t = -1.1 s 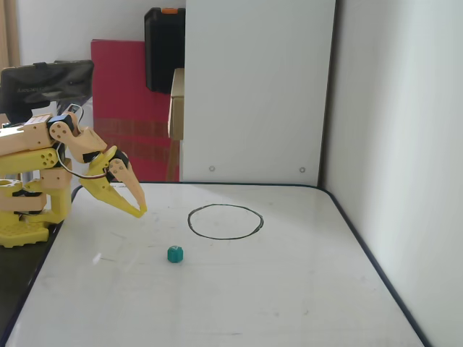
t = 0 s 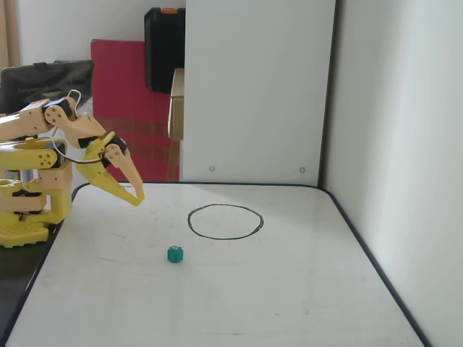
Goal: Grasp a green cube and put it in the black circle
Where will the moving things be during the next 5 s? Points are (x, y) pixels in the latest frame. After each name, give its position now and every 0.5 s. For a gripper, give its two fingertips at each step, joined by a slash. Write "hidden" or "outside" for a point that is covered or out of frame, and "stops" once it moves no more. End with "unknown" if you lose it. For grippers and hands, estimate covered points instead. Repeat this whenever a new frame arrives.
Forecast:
green cube: (175, 254) (175, 254) (175, 254) (175, 254) (175, 254) (175, 254) (175, 254) (164, 246) (158, 238) (162, 237) (162, 236)
gripper: (142, 202)/(142, 202) (158, 165)/(166, 159) (169, 203)/(181, 198) (165, 232)/(177, 229) (166, 241)/(179, 238) (167, 248)/(180, 245) (169, 254)/(181, 251) (170, 261)/(182, 258) (175, 257)/(176, 256) (166, 222)/(176, 221) (150, 232)/(159, 231)

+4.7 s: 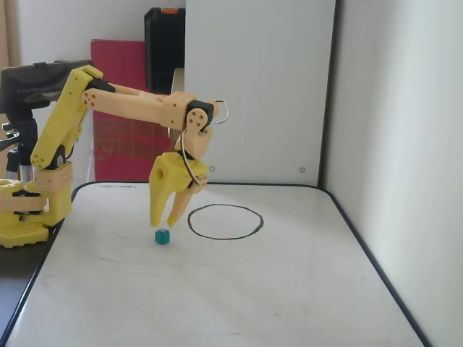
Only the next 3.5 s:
green cube: (162, 236) (162, 236) (161, 236) (161, 236) (162, 236) (163, 236) (166, 232) (194, 206)
gripper: (155, 228)/(165, 227) (151, 230)/(160, 229) (156, 225)/(166, 224) (151, 230)/(161, 228) (154, 235)/(163, 233) (158, 237)/(167, 235) (161, 237)/(166, 236) (187, 184)/(192, 183)

